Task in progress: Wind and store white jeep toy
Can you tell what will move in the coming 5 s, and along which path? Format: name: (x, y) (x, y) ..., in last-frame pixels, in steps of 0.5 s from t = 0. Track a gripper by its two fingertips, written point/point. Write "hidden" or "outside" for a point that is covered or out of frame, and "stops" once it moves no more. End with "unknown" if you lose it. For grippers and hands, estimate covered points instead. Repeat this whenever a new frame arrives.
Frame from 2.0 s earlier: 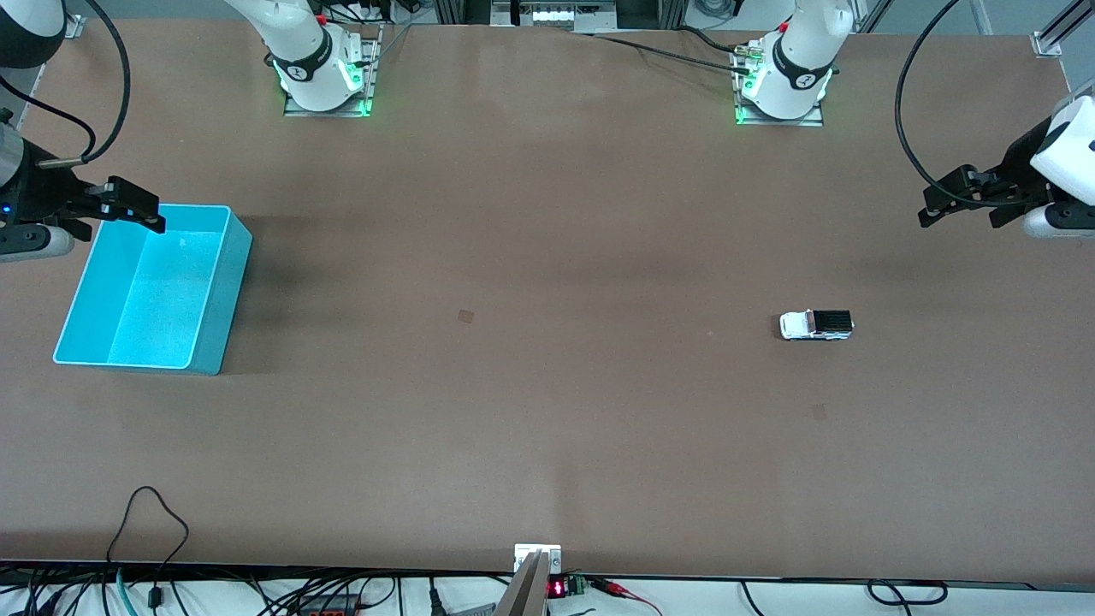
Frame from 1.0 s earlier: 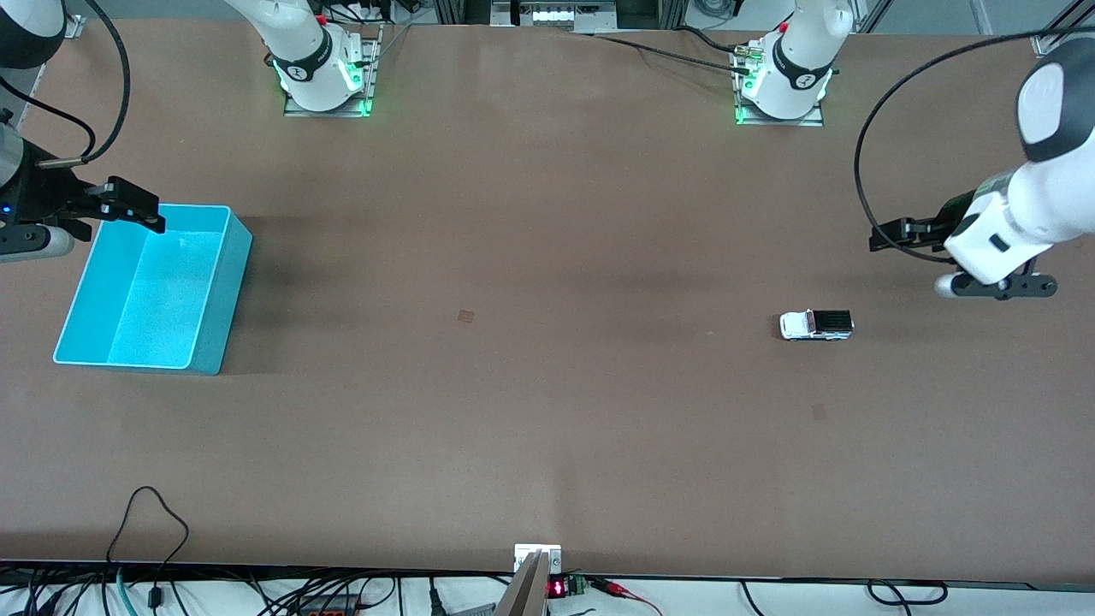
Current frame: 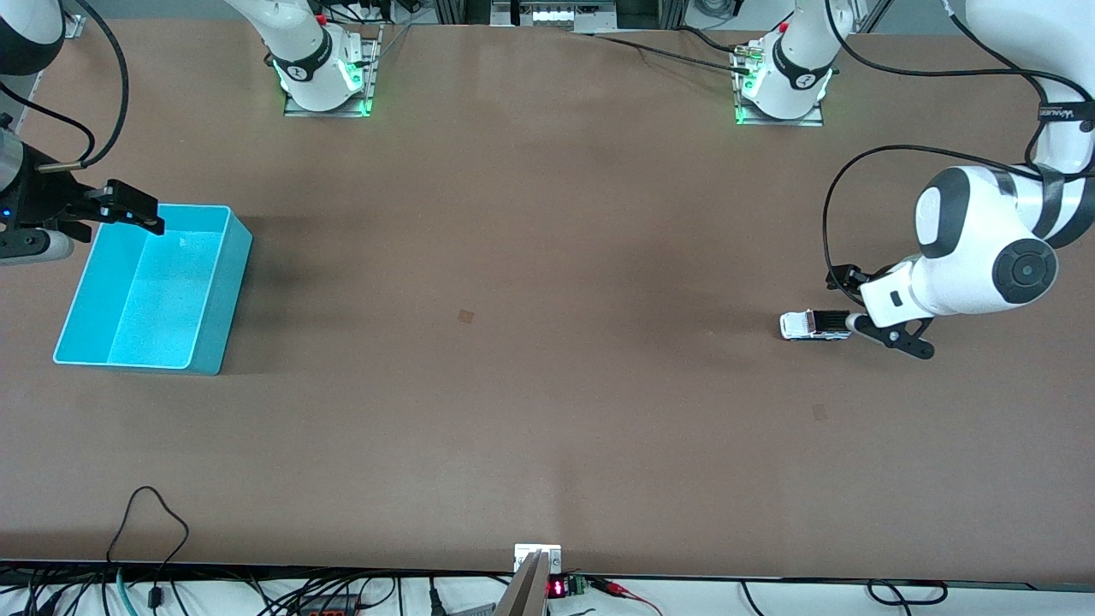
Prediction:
robot's left gripper: (830, 284)/(875, 304) (828, 278)/(855, 318) (832, 292)/(842, 337) (832, 298)/(839, 341) (831, 300)/(841, 343) (826, 299)/(834, 342) (824, 300)/(831, 339) (822, 305)/(828, 337) stops
robot's right gripper: (93, 236)/(159, 229) (94, 234)/(159, 227) (106, 238)/(169, 230) (121, 234)/(182, 226) (136, 237)/(194, 230) stops

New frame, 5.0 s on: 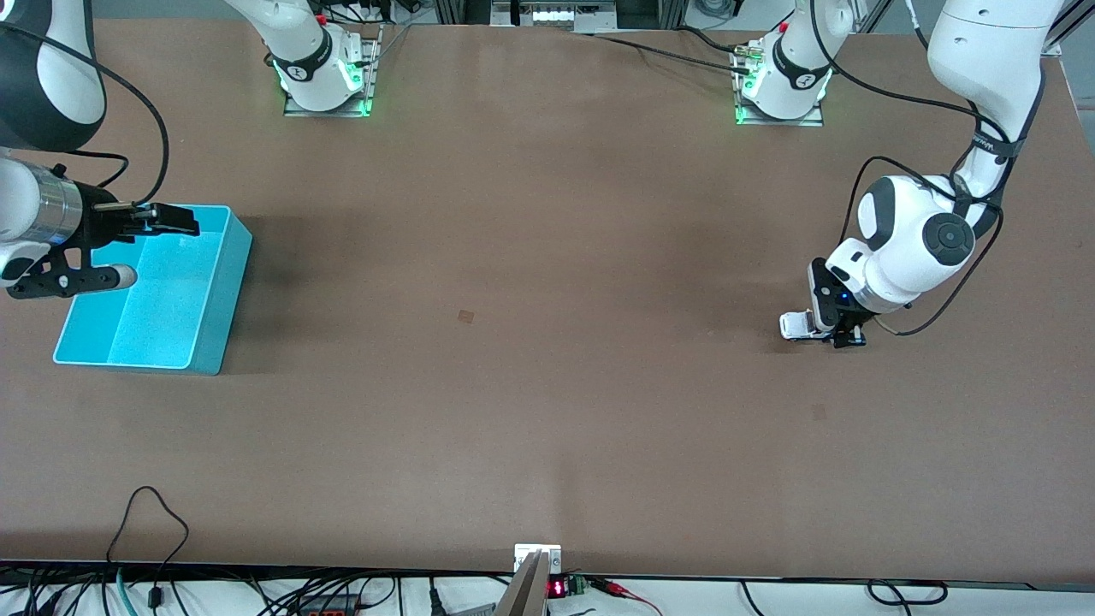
white toy jeep: (816, 325) (816, 325) (816, 328) (817, 329) (820, 329) (829, 329) (837, 329) (854, 329) (872, 328) (889, 327) (885, 326)
robot's left gripper: (820, 312)/(826, 340) (820, 313)/(826, 342) (820, 316)/(825, 339) (821, 317)/(825, 339) (825, 317)/(830, 339) (827, 317)/(832, 339) (839, 317)/(844, 339) (858, 317)/(863, 340) (877, 317)/(882, 339) (897, 317)/(902, 339) (905, 317)/(911, 339)

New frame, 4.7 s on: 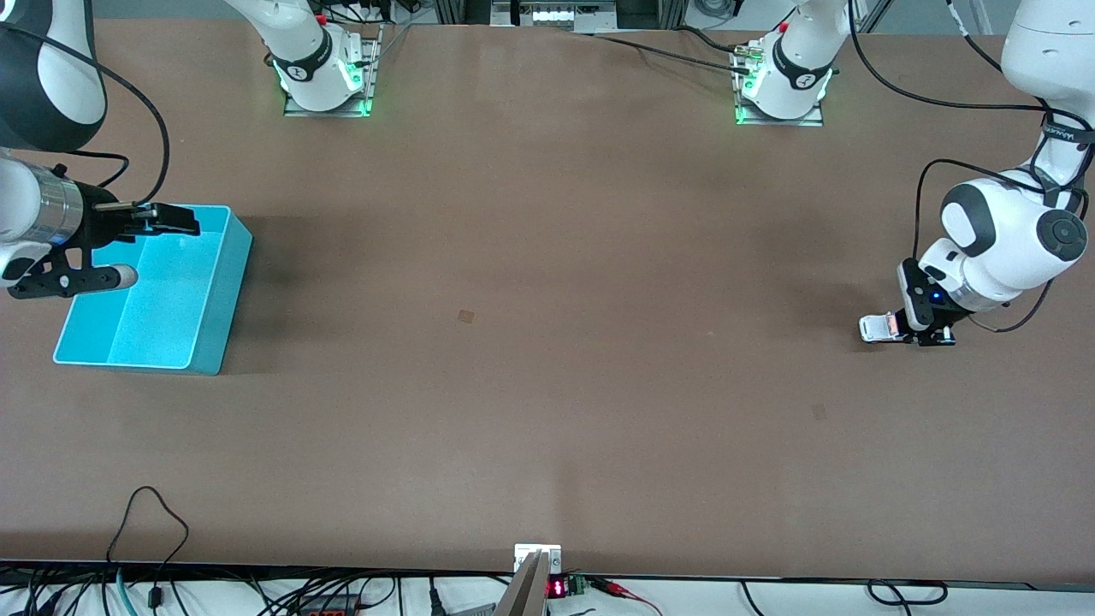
white toy jeep: (895, 327) (880, 326) (865, 325) (805, 328) (722, 332) (634, 336) (544, 340) (463, 343) (404, 345) (390, 346) (388, 346)
robot's left gripper: (901, 317)/(907, 339) (906, 315)/(912, 338) (904, 301)/(908, 347) (903, 302)/(906, 348) (898, 306)/(899, 352) (866, 311)/(866, 358) (838, 316)/(835, 363) (839, 318)/(840, 365) (827, 322)/(852, 369) (819, 322)/(867, 358) (857, 307)/(916, 321)
robot's right gripper: (136, 236)/(194, 229) (136, 235)/(194, 229) (136, 235)/(194, 229) (136, 235)/(194, 229) (136, 235)/(194, 229) (136, 235)/(194, 229) (139, 236)/(197, 229) (153, 232)/(210, 222) (182, 218)/(236, 204) (241, 245)/(285, 212) (295, 282)/(322, 237)

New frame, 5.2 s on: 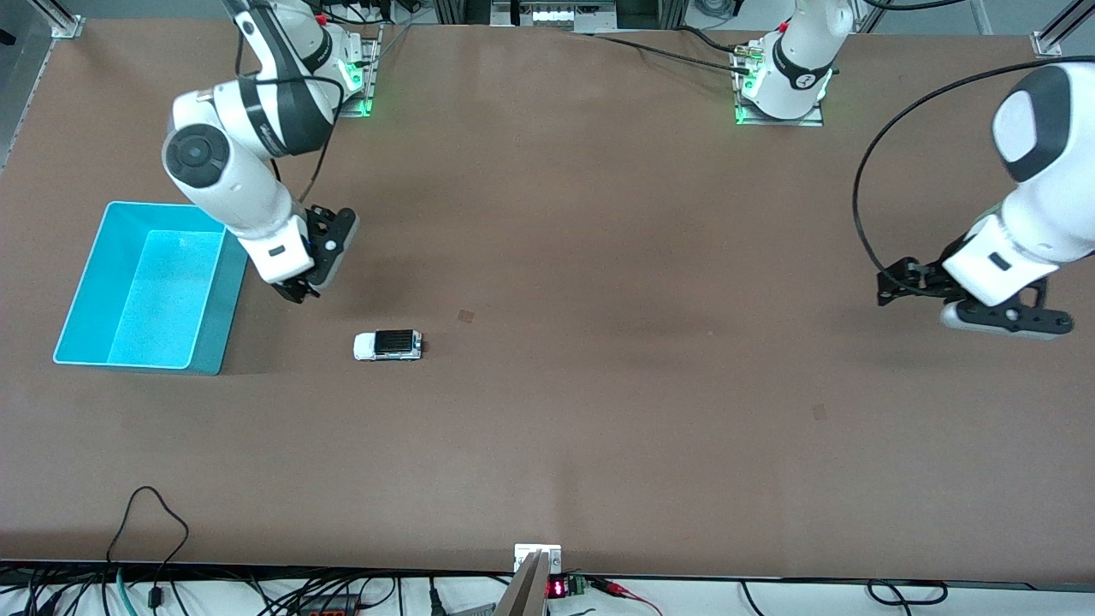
white toy jeep: (388, 346) (388, 346) (388, 346) (389, 346) (390, 346) (392, 346) (363, 344) (259, 333) (173, 308) (158, 278) (175, 274)
robot's left gripper: (882, 300)/(943, 307) (907, 260)/(968, 261) (914, 248)/(977, 249) (908, 240)/(972, 242) (916, 240)/(980, 240) (918, 238)/(983, 239) stops
robot's right gripper: (314, 294)/(336, 249) (356, 318)/(372, 274) (380, 348)/(392, 303) (388, 363)/(396, 320) (392, 362)/(398, 332) (399, 359)/(402, 335) (370, 358)/(378, 334) (246, 339)/(268, 318) (157, 312)/(185, 299) (141, 282)/(169, 278) (162, 280)/(188, 279)

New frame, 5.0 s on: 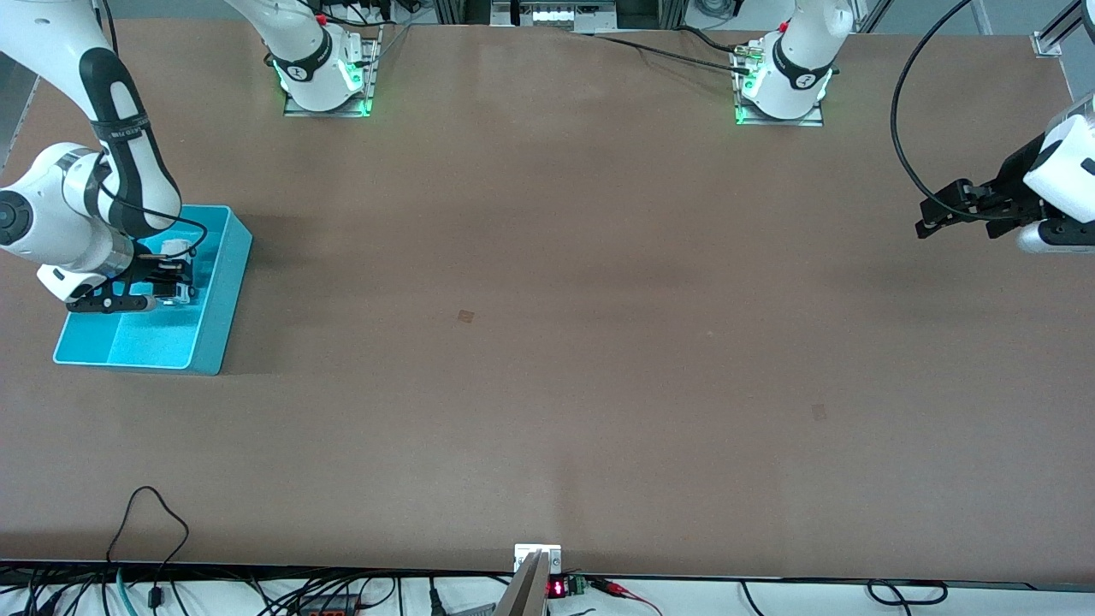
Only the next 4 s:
robot's right gripper: (164, 280)/(189, 279) (167, 280)/(194, 279) (151, 281)/(194, 281) (108, 280)/(160, 276) (61, 241)/(125, 227) (53, 201)/(123, 185) (54, 199)/(123, 183) (63, 198)/(132, 189) (64, 201)/(134, 196)

